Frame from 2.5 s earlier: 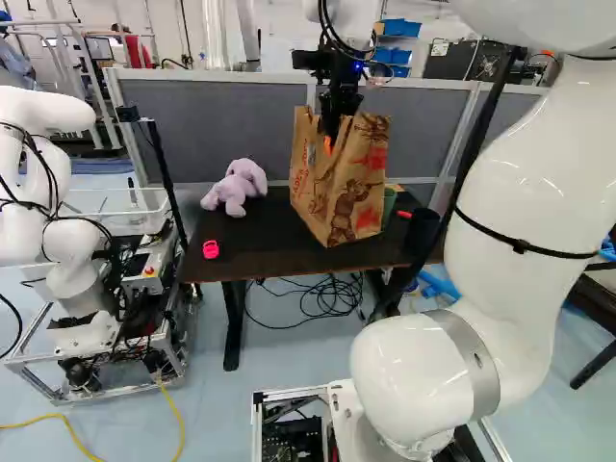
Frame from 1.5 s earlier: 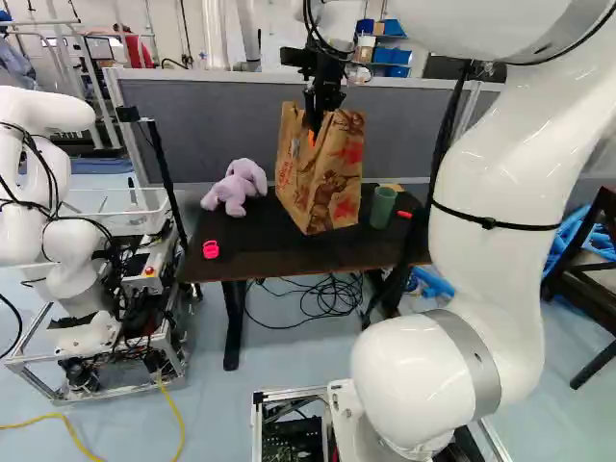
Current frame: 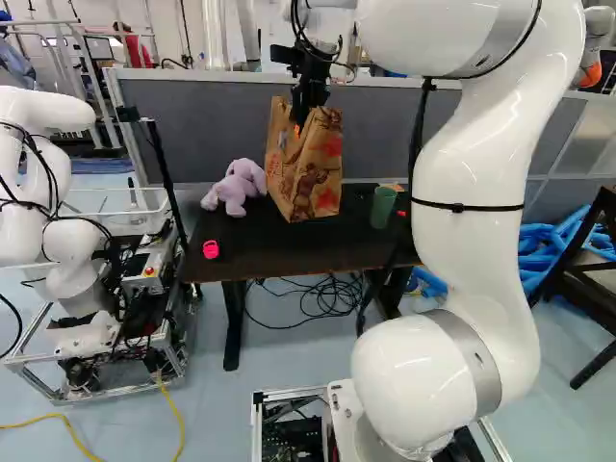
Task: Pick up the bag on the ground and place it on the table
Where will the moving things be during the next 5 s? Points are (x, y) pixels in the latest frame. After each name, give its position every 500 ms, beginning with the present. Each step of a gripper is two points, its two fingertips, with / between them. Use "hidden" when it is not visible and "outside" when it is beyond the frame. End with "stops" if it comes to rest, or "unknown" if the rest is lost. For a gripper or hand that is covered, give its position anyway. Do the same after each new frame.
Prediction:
brown paper bag: (304, 160) (304, 161) (304, 162) (304, 168) (303, 176) (302, 183) (300, 189) (300, 195) stops
robot's right gripper: (299, 143)/(301, 143) (299, 143)/(301, 143) (299, 143)/(301, 143) (299, 151)/(300, 151) (299, 161)/(300, 160) (297, 167)/(298, 167) (296, 175)/(298, 175) (296, 182)/(297, 182) (293, 182)/(301, 182) (281, 178)/(314, 176) (281, 178)/(314, 176)

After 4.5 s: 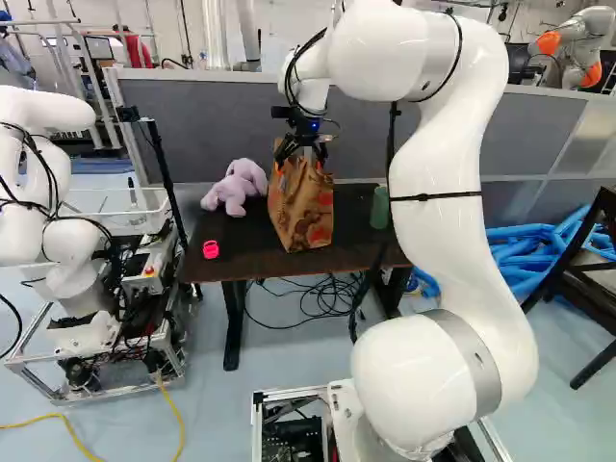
brown paper bag: (301, 197) (301, 197) (301, 197) (301, 197) (301, 197) (301, 197) (301, 197) (301, 196) (299, 193) (298, 191) (296, 186)
robot's right gripper: (281, 178)/(314, 176) (281, 178)/(314, 176) (281, 178)/(314, 176) (281, 178)/(314, 176) (283, 177)/(316, 174) (285, 170)/(320, 168) (287, 161)/(323, 159) (287, 150)/(325, 149) stops

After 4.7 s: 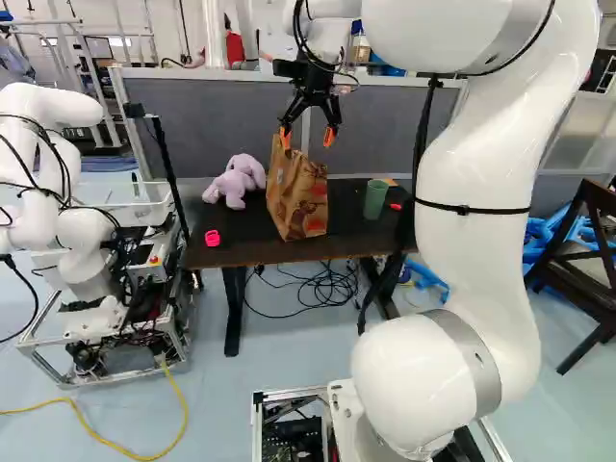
brown paper bag: (297, 190) (296, 183) (294, 177) (293, 174) stops
robot's right gripper: (287, 148)/(325, 147) (287, 148)/(325, 147) (287, 148)/(325, 147) (287, 148)/(325, 147) (287, 148)/(325, 147) (288, 150)/(325, 148) (289, 155)/(326, 152) (291, 162)/(328, 158) (295, 170)/(331, 165) (300, 178)/(336, 174) (305, 187)/(342, 182)

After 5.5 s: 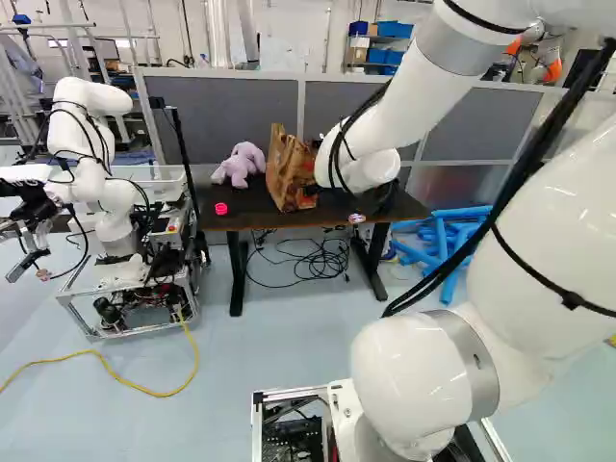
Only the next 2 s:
robot's right gripper: (310, 194)/(348, 190) (314, 199)/(353, 196) (316, 204)/(357, 202) (318, 206)/(360, 205) unknown

